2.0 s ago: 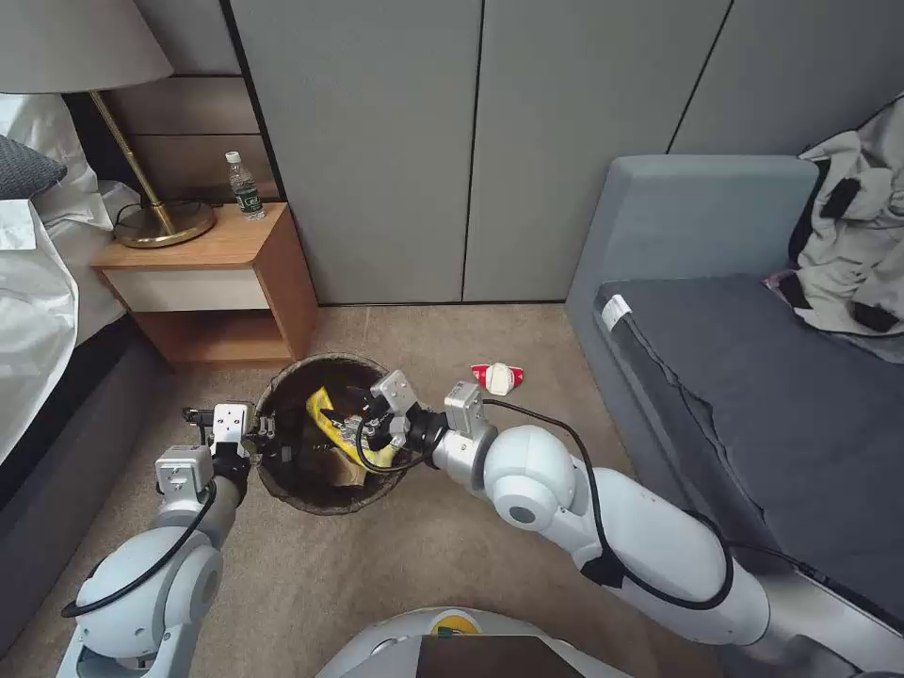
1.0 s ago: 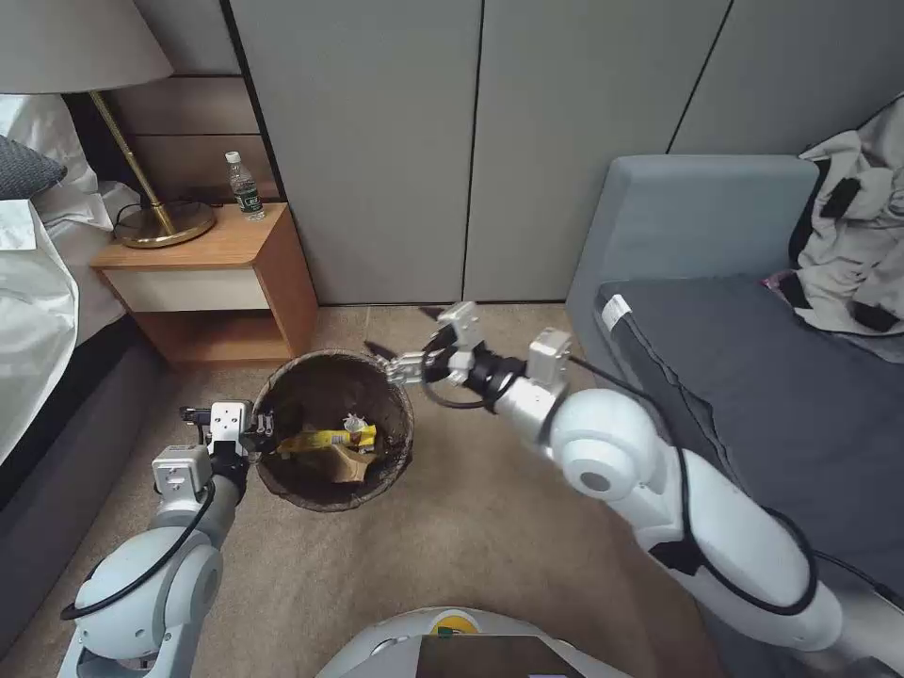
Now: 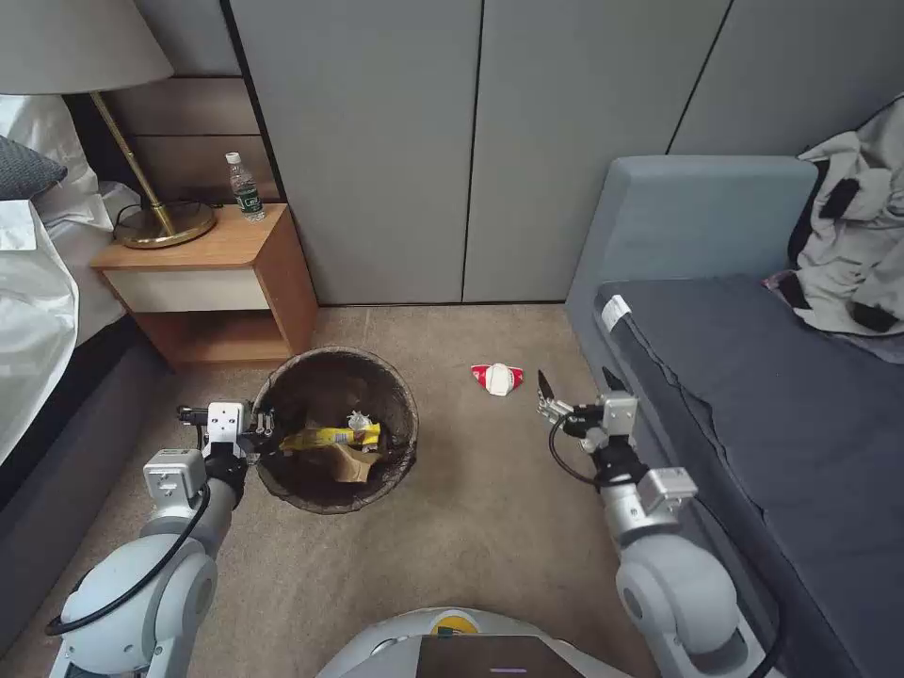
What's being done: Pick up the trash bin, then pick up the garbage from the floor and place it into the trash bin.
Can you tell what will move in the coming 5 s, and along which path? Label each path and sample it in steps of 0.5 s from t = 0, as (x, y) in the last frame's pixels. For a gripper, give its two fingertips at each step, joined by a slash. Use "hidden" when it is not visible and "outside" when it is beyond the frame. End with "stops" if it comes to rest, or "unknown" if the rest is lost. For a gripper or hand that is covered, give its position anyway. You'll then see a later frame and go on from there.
crushed red and white paper cup: (497, 377) (497, 377) (497, 380) (500, 388) (501, 399) (503, 411) (505, 424) (508, 440) (511, 458) (512, 465) (513, 468)
robot's right gripper: (600, 368)/(540, 372) (622, 404)/(558, 407) (630, 405)/(565, 405) (628, 406)/(563, 406) (626, 408)/(562, 407) (624, 408)/(561, 408) (619, 406)/(556, 407) (616, 408)/(554, 408) (616, 409)/(554, 409) (612, 408)/(552, 412) (590, 387)/(540, 402)

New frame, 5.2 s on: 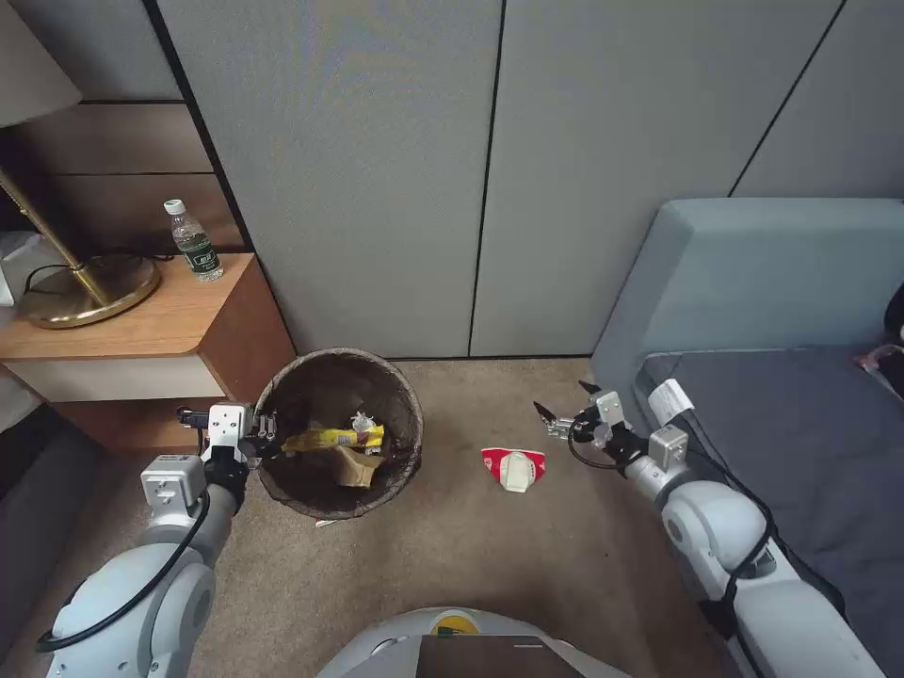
crushed red and white paper cup: (513, 468) (513, 468) (513, 468) (513, 468) (513, 468) (509, 469) (509, 467) (521, 456) (549, 409) (550, 341) (459, 323)
robot's right gripper: (582, 384)/(537, 402) (570, 406)/(534, 426) (562, 428)/(531, 450) (538, 439)/(509, 463) (519, 455)/(492, 478) (520, 462)/(493, 483) (508, 464)/(494, 474) (510, 460)/(510, 460) (550, 408)/(550, 408) (547, 326)/(547, 326) (447, 327)/(447, 328)

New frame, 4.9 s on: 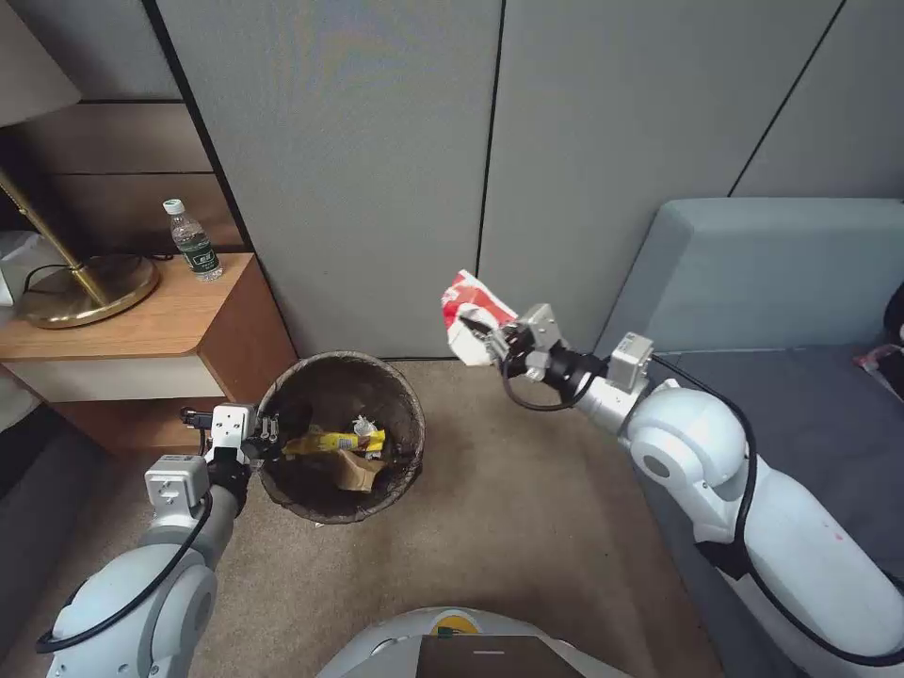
crushed red and white paper cup: (477, 319) (384, 340) (370, 377) (356, 413) (349, 428) stops
robot's right gripper: (481, 315)/(481, 316) (377, 346)/(377, 346) (340, 399)/(340, 399) (354, 396)/(334, 421) (364, 374)/(322, 426) (430, 298)/(381, 338) (558, 310)/(502, 329) (619, 376)/(555, 380) (627, 375)/(562, 379) (625, 370)/(561, 375) (625, 367)/(561, 372)

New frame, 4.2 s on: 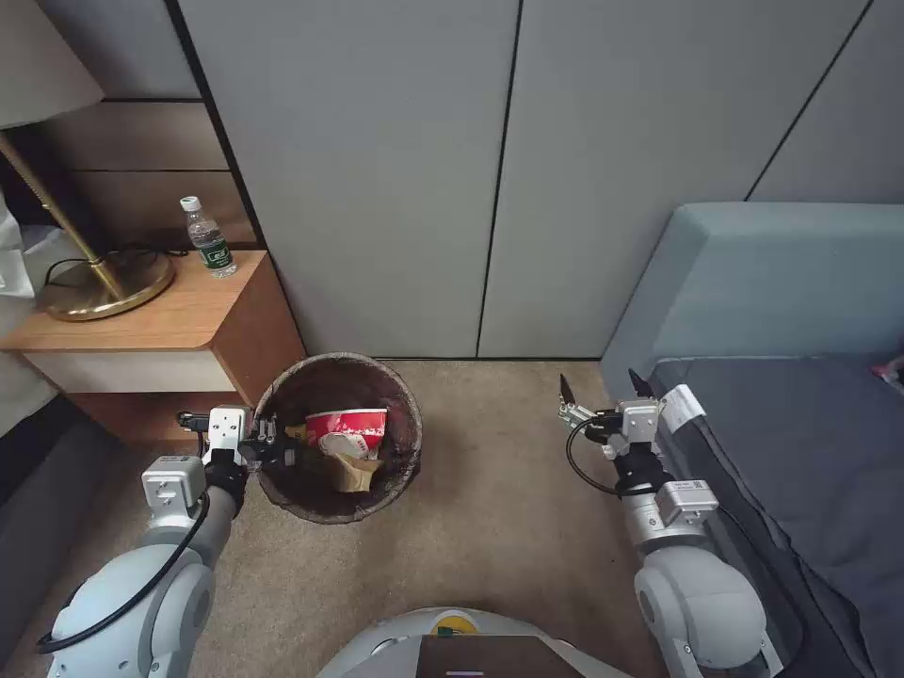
flattened red paper bowl: hidden hidden hidden (425, 476) (452, 476) (479, 476) stops
robot's right gripper: (628, 374)/(563, 378) (625, 368)/(561, 373) (626, 367)/(562, 371) (624, 367)/(561, 373) (622, 369)/(560, 374) (619, 371)/(558, 377) (585, 373)/(535, 389) (548, 389)/(512, 415) (528, 420)/(500, 450) (529, 439)/(504, 471) (512, 444)/(489, 477)

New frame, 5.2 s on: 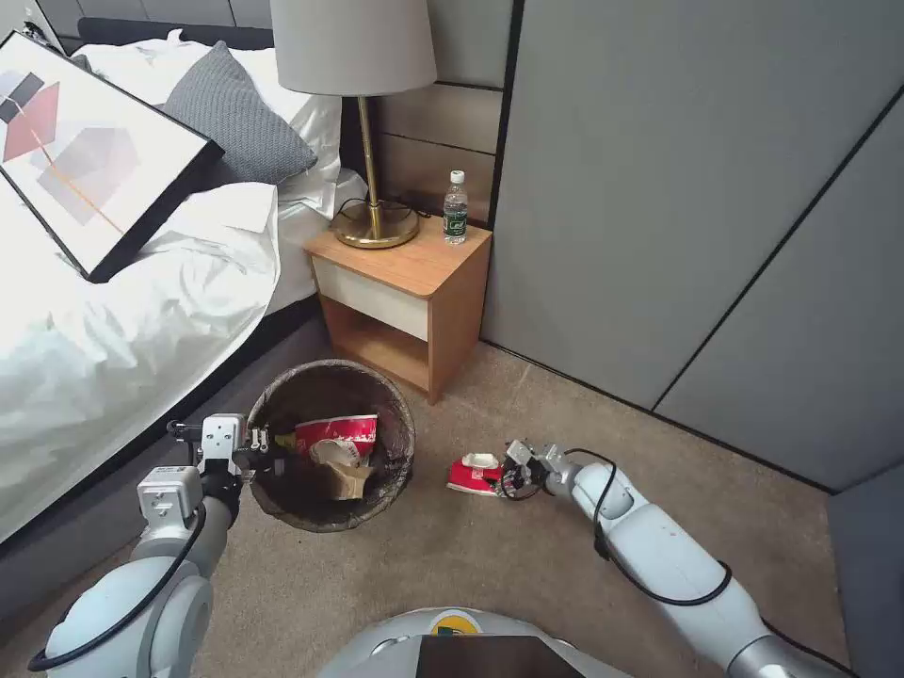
flattened red paper bowl: (480, 476) (480, 477) (480, 477) (480, 479) (488, 467) (496, 455) (492, 418) (480, 364) (411, 370) (352, 410) (339, 427)
robot's right gripper: (505, 448)/(482, 481) (492, 459)/(468, 490) (486, 461)/(464, 489) (481, 466)/(464, 486) (477, 473)/(471, 479) (482, 458)/(481, 458) (511, 397)/(511, 398) (497, 337)/(497, 337) (412, 351)/(411, 352) (356, 390)/(355, 391) (338, 408)/(338, 409)

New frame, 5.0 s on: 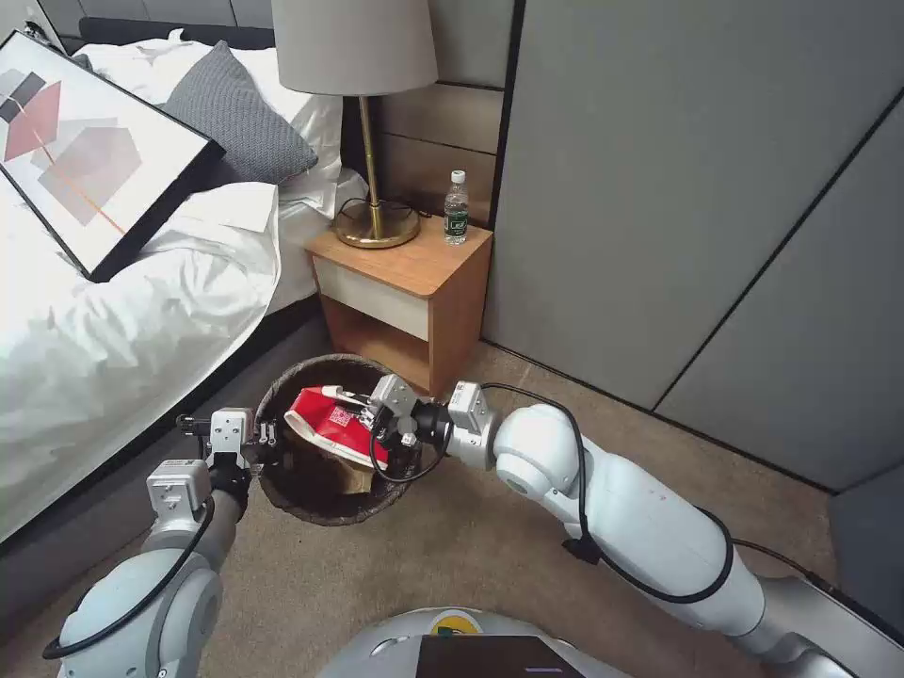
flattened red paper bowl: (339, 427) (327, 432) (315, 437) (308, 441) stops
robot's right gripper: (338, 408)/(338, 409) (330, 399)/(313, 427) (356, 369)/(320, 427) (433, 326)/(387, 370) (546, 334)/(492, 351) (620, 362)/(557, 366) (657, 388)/(588, 389) (665, 401)/(595, 402) (658, 403)/(589, 405) (651, 403)/(584, 405) (650, 403)/(583, 406)

